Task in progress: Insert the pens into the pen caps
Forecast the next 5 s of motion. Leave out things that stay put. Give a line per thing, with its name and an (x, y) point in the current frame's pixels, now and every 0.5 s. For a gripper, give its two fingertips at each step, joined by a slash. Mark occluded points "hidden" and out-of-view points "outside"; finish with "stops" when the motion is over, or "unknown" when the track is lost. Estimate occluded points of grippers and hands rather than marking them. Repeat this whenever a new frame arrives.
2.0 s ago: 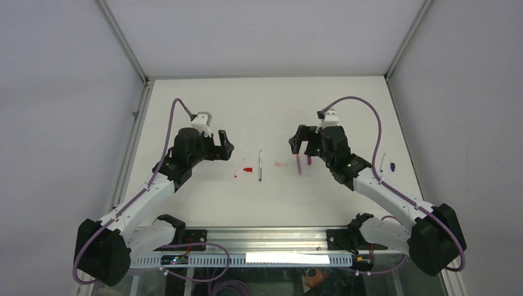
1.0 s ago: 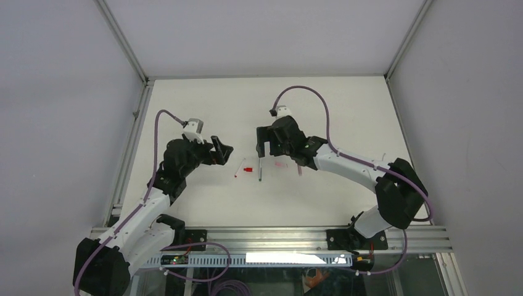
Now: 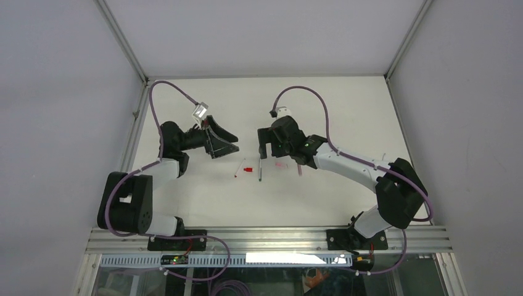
white pen with dark purple end: (260, 165) (260, 165) (260, 165) (260, 165) (261, 165) (262, 166) (264, 166) (263, 160) (262, 148) (261, 142) (259, 141)
robot's left gripper: (237, 137)/(239, 147) (213, 127)/(229, 129) (205, 135)/(223, 132) (204, 135)/(222, 132) (204, 136)/(222, 133) (204, 138)/(222, 135) (204, 139)/(222, 136) (210, 139)/(226, 138) (235, 145)/(247, 148) (251, 147)/(261, 149) (264, 147)/(266, 148)
robot's right gripper: (261, 150)/(283, 145) (257, 149)/(275, 147) (259, 152)/(265, 151) (260, 157)/(266, 156) (260, 157)/(264, 156) (261, 158)/(263, 158) (262, 158)/(262, 158) (265, 154)/(265, 154) (261, 138)/(261, 138) (260, 134)/(260, 134) (259, 132)/(260, 132)

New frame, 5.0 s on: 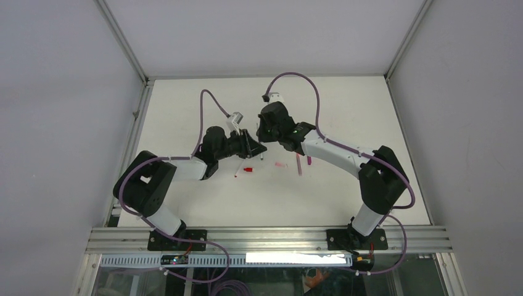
white pen with dark purple end: (259, 141) (259, 142) (255, 146) (254, 152) (252, 155) (252, 156) (257, 158) (272, 162) (279, 160) stops
purple pen cap: (309, 159) (309, 159) (309, 159) (309, 159) (309, 159) (307, 158) (303, 153) (294, 136) (287, 133) stops
robot's left gripper: (263, 147)/(266, 148) (265, 147)/(267, 147) (258, 153)/(260, 153) (255, 160)/(257, 161) (254, 162)/(255, 163) (253, 163)/(254, 164) (258, 166)/(260, 166) (274, 167)/(275, 167) (282, 167)/(283, 168) stops
robot's right gripper: (259, 132)/(259, 132) (261, 131)/(263, 131) (298, 127)/(308, 128) (306, 153)/(314, 154) (308, 156)/(313, 156) (308, 153)/(309, 153) (306, 148)/(307, 148) (295, 127)/(295, 127) (288, 126)/(288, 126) stops

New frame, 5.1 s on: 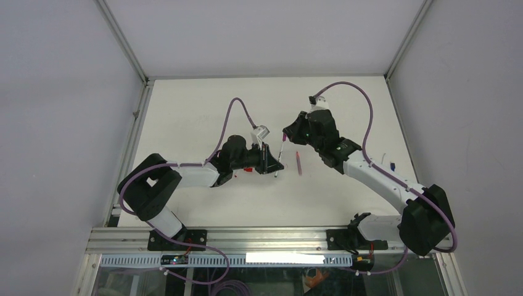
white pen with dark purple end: (280, 158) (280, 160) (279, 159) (278, 159) (276, 159) (275, 157) (274, 154) (269, 155) (262, 156) (258, 152) (255, 150)
purple pen cap: (284, 136) (284, 139) (284, 139) (284, 138) (284, 139) (282, 141) (280, 140) (275, 143) (268, 144) (265, 141) (262, 138)
robot's left gripper: (282, 165)/(283, 166) (281, 167)/(282, 167) (280, 166)/(281, 167) (278, 165)/(280, 165) (276, 165)/(278, 166) (277, 161)/(278, 162) (275, 157)/(276, 158) (269, 159)/(270, 160) (262, 159)/(264, 160) (258, 156)/(260, 158) (255, 153)/(257, 154)
robot's right gripper: (286, 130)/(286, 130) (285, 133)/(286, 133) (286, 133)/(286, 133) (286, 132)/(286, 132) (285, 134)/(286, 134) (284, 137)/(284, 137) (283, 135)/(283, 135) (277, 139)/(277, 139) (271, 140)/(271, 140) (267, 138)/(267, 138) (264, 135)/(264, 135)

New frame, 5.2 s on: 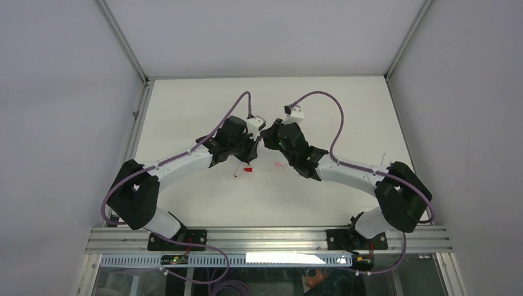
white pen with dark purple end: (254, 150) (254, 145) (253, 140) (249, 137) (239, 147) (229, 156) (228, 160) stops
purple pen cap: (261, 137) (261, 130) (261, 123) (255, 120) hidden hidden hidden hidden hidden (231, 148) (231, 148)
robot's left gripper: (255, 152)/(256, 153) (254, 152)/(256, 153) (257, 148)/(258, 149) (251, 138)/(253, 139) (232, 148)/(234, 148) (226, 160)/(228, 160) (227, 166)/(229, 166) (226, 165)/(235, 165) (224, 164)/(233, 164) (217, 166)/(226, 165) (218, 162)/(227, 161)
robot's right gripper: (262, 134)/(263, 134) (261, 133)/(261, 133) (265, 127)/(267, 127) (282, 127)/(296, 126) (289, 141)/(302, 139) (288, 144)/(302, 143) (285, 151)/(298, 150) (283, 151)/(293, 150) (255, 155)/(261, 154) (242, 160)/(247, 160) (241, 162)/(246, 163)

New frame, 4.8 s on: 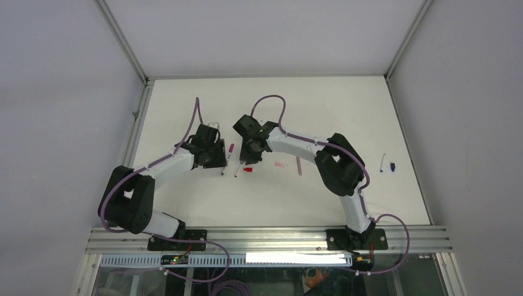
thin white pen with red tip: (239, 168) (239, 168) (239, 168) (240, 167) (240, 167) (239, 168) (239, 170) (237, 160) (237, 154) stops
robot's left gripper: (218, 165)/(226, 164) (218, 164)/(227, 163) (217, 162)/(225, 161) (217, 163)/(225, 161) (217, 162)/(225, 161) (217, 163)/(225, 162) (215, 161)/(224, 159) (221, 160)/(230, 159) (231, 158)/(240, 157) (234, 158)/(242, 157) (238, 155)/(241, 155)
robot's right gripper: (243, 162)/(246, 162) (240, 161)/(245, 162) (243, 163)/(247, 163) (243, 162)/(243, 162) (242, 162)/(244, 162) (242, 162)/(242, 162) (240, 164)/(240, 164) (238, 153)/(238, 153) (239, 146)/(239, 146) stops

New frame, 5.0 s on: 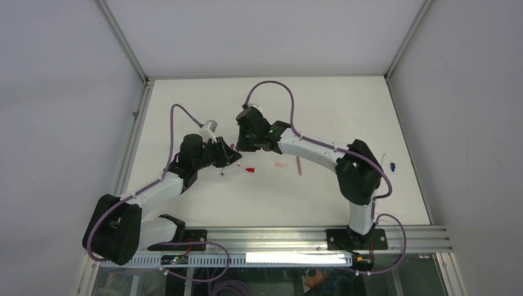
thin white pen with red tip: (237, 153) (236, 155) (232, 156) (227, 157) stops
robot's left gripper: (238, 155)/(241, 155) (239, 156)/(240, 156) (237, 160)/(237, 160) (229, 159)/(230, 159) (224, 159)/(225, 159) stops
robot's right gripper: (238, 147)/(238, 147) (239, 147)/(240, 147) (242, 140)/(252, 141) (250, 149)/(253, 154) (251, 164)/(254, 169) (254, 168)/(257, 172) (252, 164)/(256, 170) (250, 169)/(253, 174) (248, 169)/(251, 173) stops

